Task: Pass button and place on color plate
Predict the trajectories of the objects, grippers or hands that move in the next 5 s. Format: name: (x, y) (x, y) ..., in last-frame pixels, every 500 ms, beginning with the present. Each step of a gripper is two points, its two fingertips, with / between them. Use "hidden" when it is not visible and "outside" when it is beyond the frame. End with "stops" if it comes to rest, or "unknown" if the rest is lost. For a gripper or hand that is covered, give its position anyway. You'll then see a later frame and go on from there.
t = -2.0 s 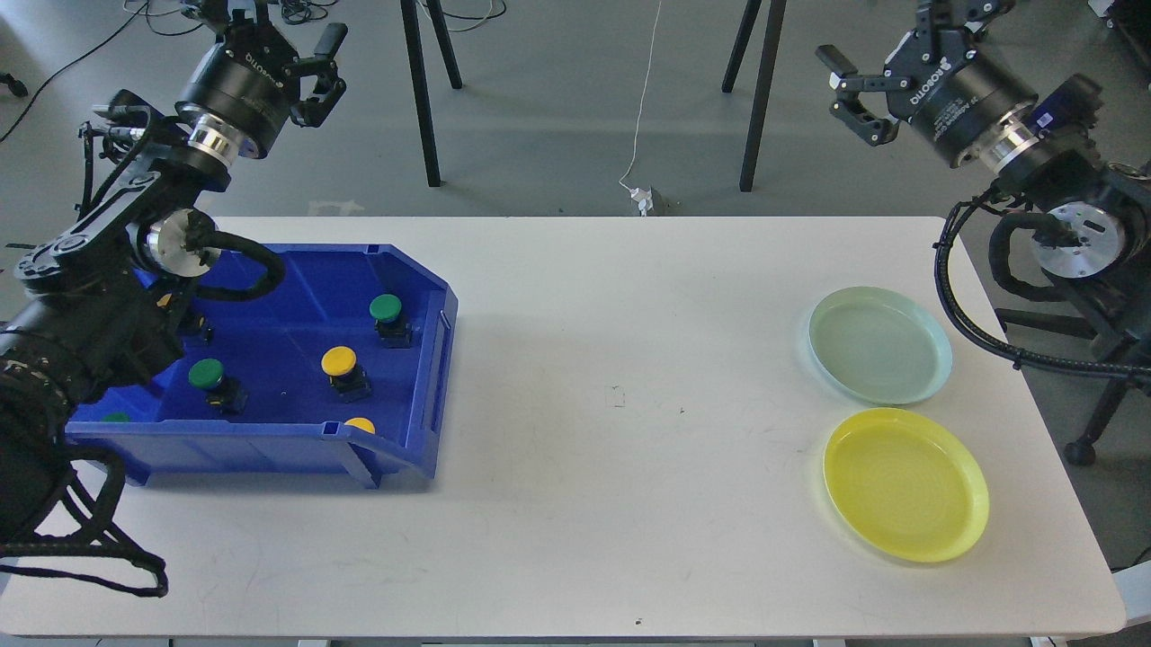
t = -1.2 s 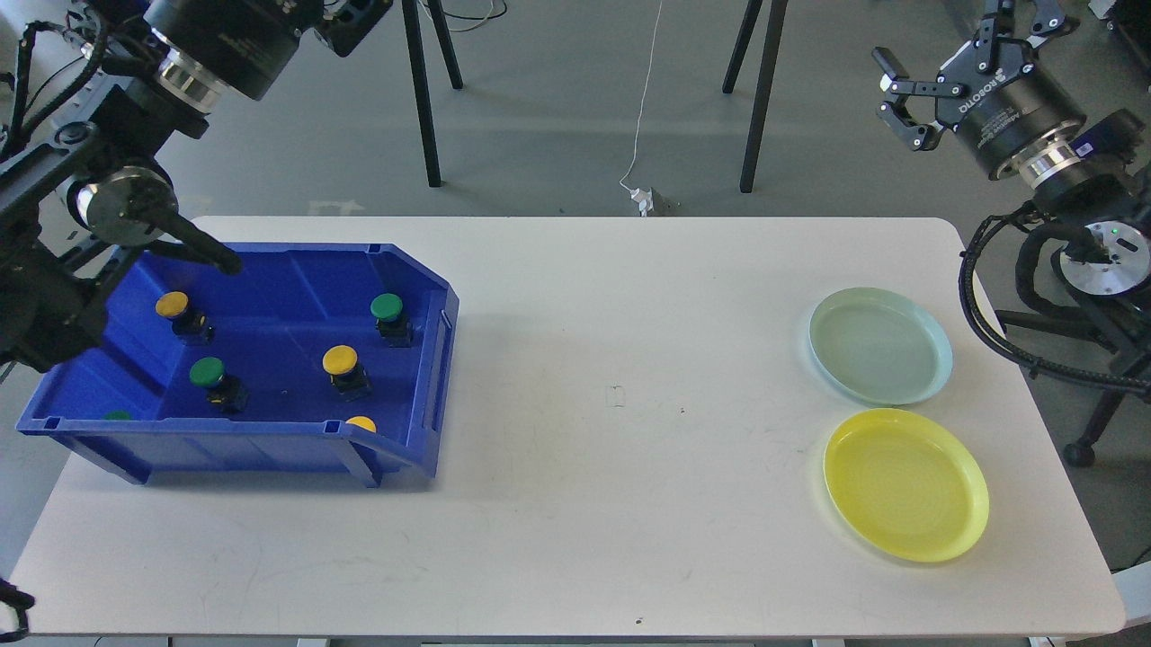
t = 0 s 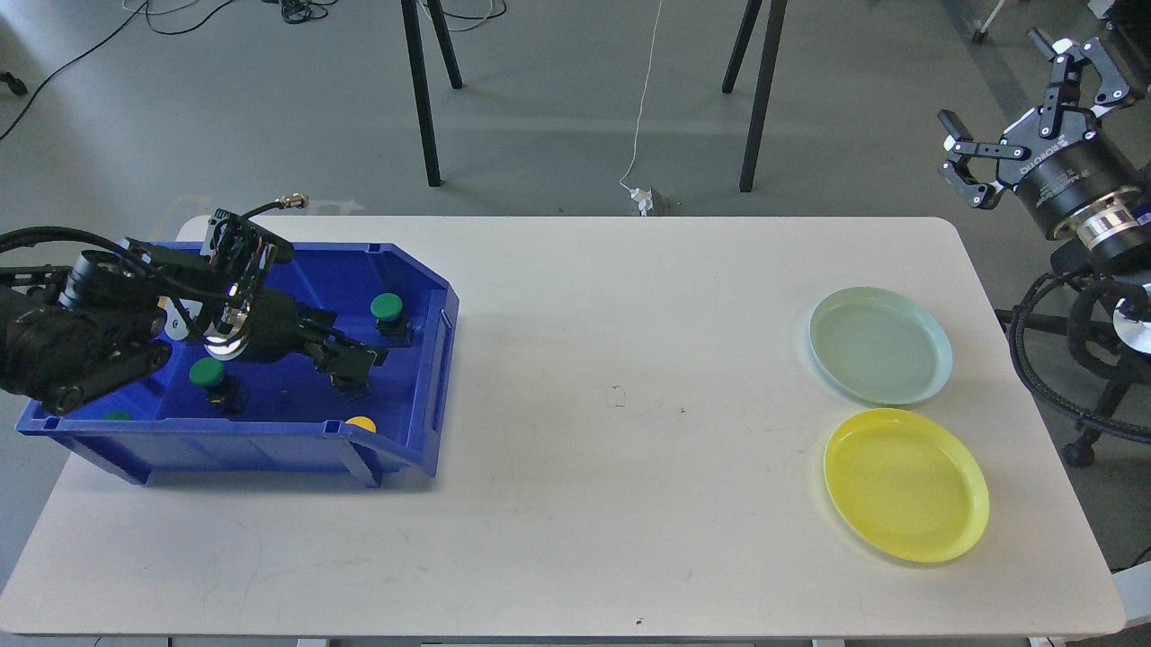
yellow push button: (345, 372) (345, 372) (349, 372) (349, 372) (355, 335) (415, 229) (537, 160) (588, 131) stops
robot's left gripper: (373, 352)/(324, 320) (371, 367)/(339, 347) (365, 376)/(335, 357) (364, 374)/(324, 349) (334, 365)/(334, 365) (408, 182)/(408, 182) (568, 135)/(568, 136) (568, 133)/(568, 134) (569, 134)/(569, 136) (570, 133)/(570, 135) (566, 114)/(568, 160)
robot's right gripper: (1032, 30)/(948, 105) (1040, 39)/(957, 114) (1042, 53)/(960, 126) (1044, 63)/(962, 135) (1046, 73)/(963, 143) (1041, 31)/(953, 112) (825, 55)/(770, 147) (654, 85)/(628, 171) (625, 82)/(603, 156) (603, 100)/(590, 147) (593, 114)/(592, 115)

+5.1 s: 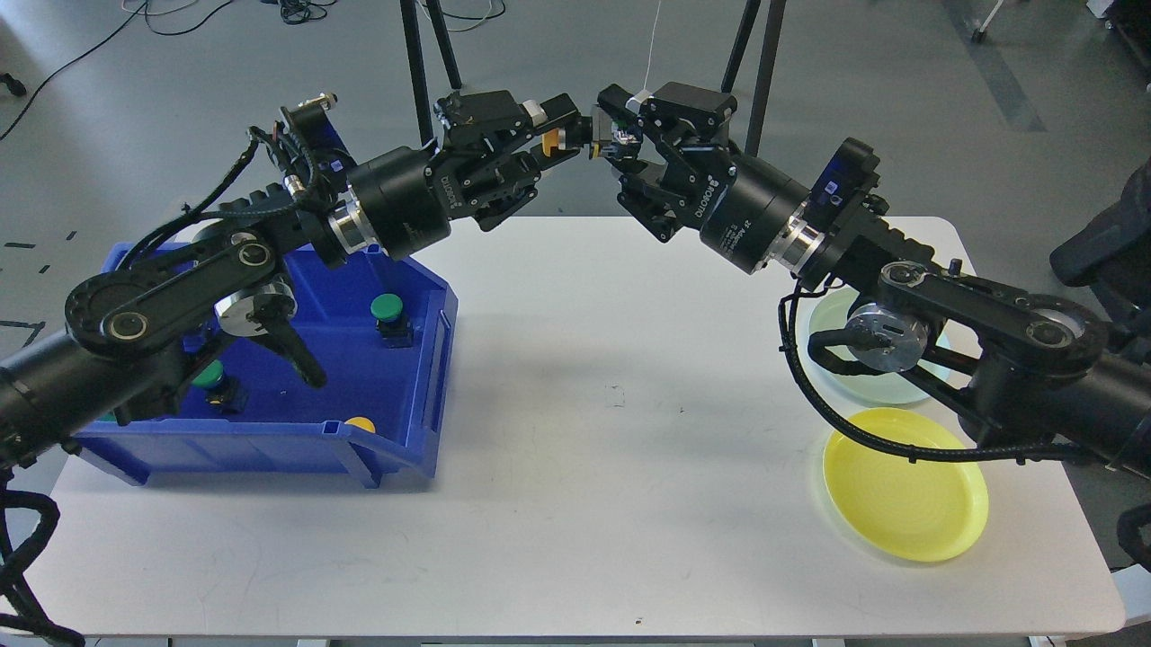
yellow push button: (592, 135) (678, 149) (838, 305) (919, 446) (876, 442) stops
robot's left gripper: (563, 111)/(566, 166) (557, 105)/(562, 167) (547, 95)/(555, 161) (545, 95)/(553, 161) (329, 138)/(303, 171) (193, 363)/(132, 346) (229, 369)/(171, 354) (247, 375)/(196, 363) (234, 385)/(197, 377) (235, 380)/(196, 371) (229, 368)/(186, 358)
robot's right gripper: (594, 114)/(594, 114) (664, 130)/(664, 130) (948, 359)/(948, 360) (944, 411)/(960, 469) (929, 271)/(914, 337) (1031, 91)/(941, 174) (1032, 111)/(945, 191) (1026, 119)/(940, 199) (1021, 138)/(937, 215) (1019, 141)/(936, 218) (1018, 149)/(935, 225)

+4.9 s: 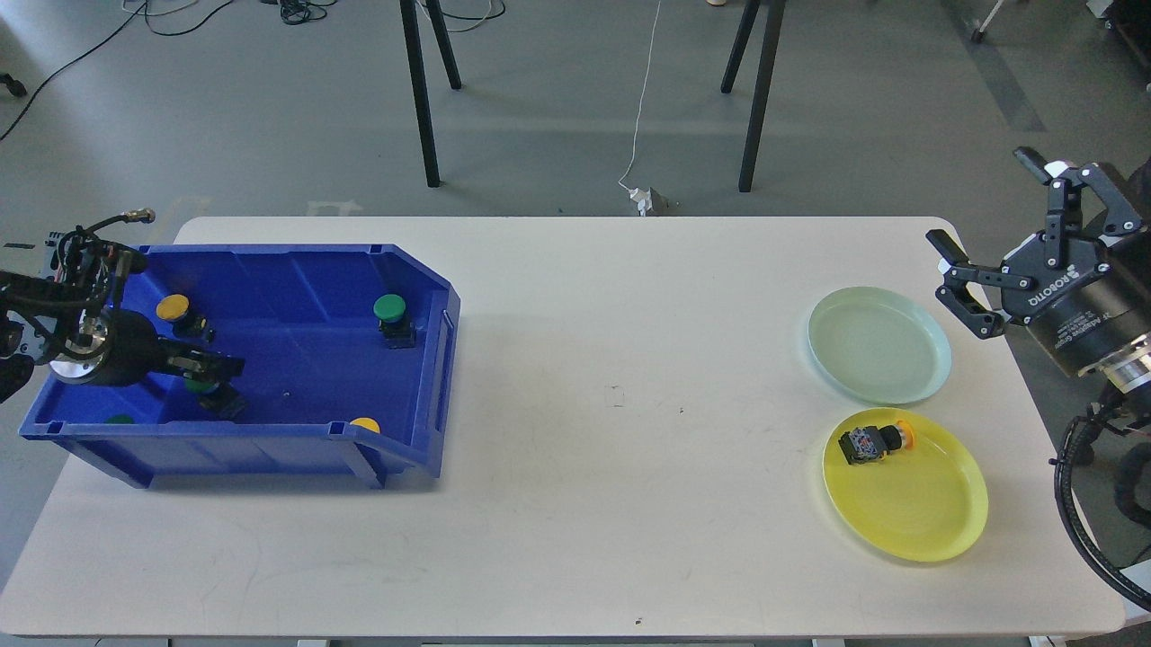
green push button: (214, 392) (216, 391) (218, 390) (279, 351) (450, 234) (559, 165) (561, 165) (561, 165) (561, 171) (821, 190) (839, 271)
robot's left gripper: (229, 370)/(186, 360) (223, 369)/(178, 359) (220, 384)/(178, 375) (208, 369)/(208, 369) (410, 110)/(410, 110) (527, 169)/(527, 169) (529, 168)/(529, 169) (529, 168)/(529, 170) (519, 143)/(517, 199) stops
robot's right gripper: (1018, 149)/(935, 226) (1018, 149)/(935, 225) (1017, 152)/(935, 228) (1018, 165)/(937, 239) (976, 125)/(908, 205) (681, 126)/(646, 211) (594, 116)/(570, 202) (568, 138)/(561, 167) (567, 152)/(567, 152) (801, 169)/(801, 169) (955, 262)/(963, 319)

